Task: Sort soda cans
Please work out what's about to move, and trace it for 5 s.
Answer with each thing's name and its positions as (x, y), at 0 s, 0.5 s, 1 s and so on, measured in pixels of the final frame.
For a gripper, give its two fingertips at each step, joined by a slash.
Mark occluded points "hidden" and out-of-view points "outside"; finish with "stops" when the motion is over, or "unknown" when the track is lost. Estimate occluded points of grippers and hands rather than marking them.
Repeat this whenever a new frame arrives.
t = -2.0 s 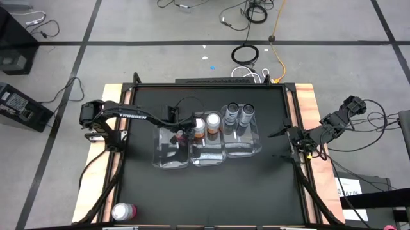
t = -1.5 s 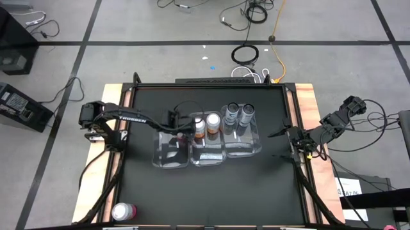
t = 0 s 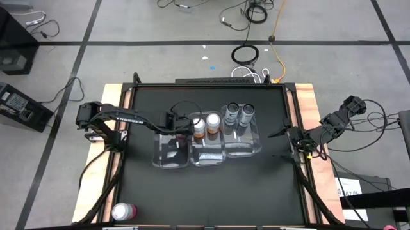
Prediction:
robot's left gripper: (174, 123)/(186, 129) (174, 124)/(186, 129) (175, 124)/(187, 129) (175, 125)/(187, 131) (174, 128)/(187, 135) (171, 126)/(184, 133) (169, 135)/(180, 141) (159, 154)/(172, 159) (138, 168)/(152, 176) (138, 174)/(151, 184) (139, 172)/(152, 184)

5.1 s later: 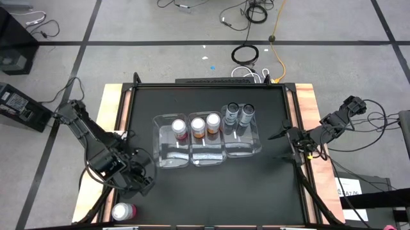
robot's left gripper: (142, 172)/(153, 184) (150, 166)/(161, 179) (149, 170)/(161, 182) (139, 178)/(153, 187) (121, 194)/(137, 202) (121, 201)/(133, 215) (118, 201)/(130, 215) (117, 203)/(128, 218) (115, 205)/(125, 221) stops

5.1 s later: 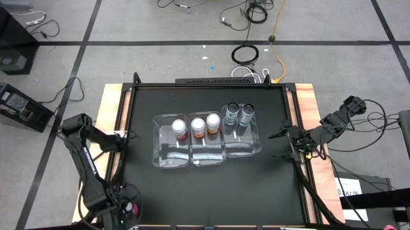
pink can with white top: (126, 210) (136, 192) (153, 157) (161, 139) (163, 133) stops
robot's left gripper: (118, 206)/(127, 218) (125, 188)/(135, 198) (141, 156)/(151, 162) (152, 131)/(161, 141) (160, 126)/(165, 138) (161, 124)/(166, 136) (162, 124)/(165, 136) (163, 124)/(167, 136) (162, 122)/(166, 136) (159, 117)/(163, 132) (149, 113)/(154, 129)

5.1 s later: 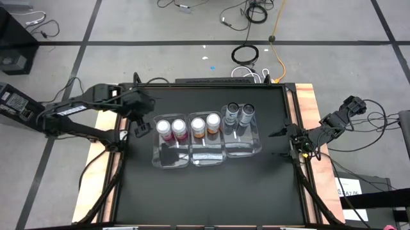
robot's left gripper: (148, 114)/(153, 129) (151, 117)/(151, 133) (156, 117)/(156, 134) (158, 118)/(157, 135) (162, 121)/(160, 138) (165, 127)/(161, 144) (166, 128)/(164, 144) (160, 133)/(155, 150) stops
robot's right gripper: (273, 153)/(270, 137) (271, 151)/(268, 134) (265, 145)/(263, 128) (259, 144)/(256, 128) (260, 141)/(258, 126) (258, 139)/(257, 125) (258, 139)/(257, 125) (257, 140)/(256, 126) stops

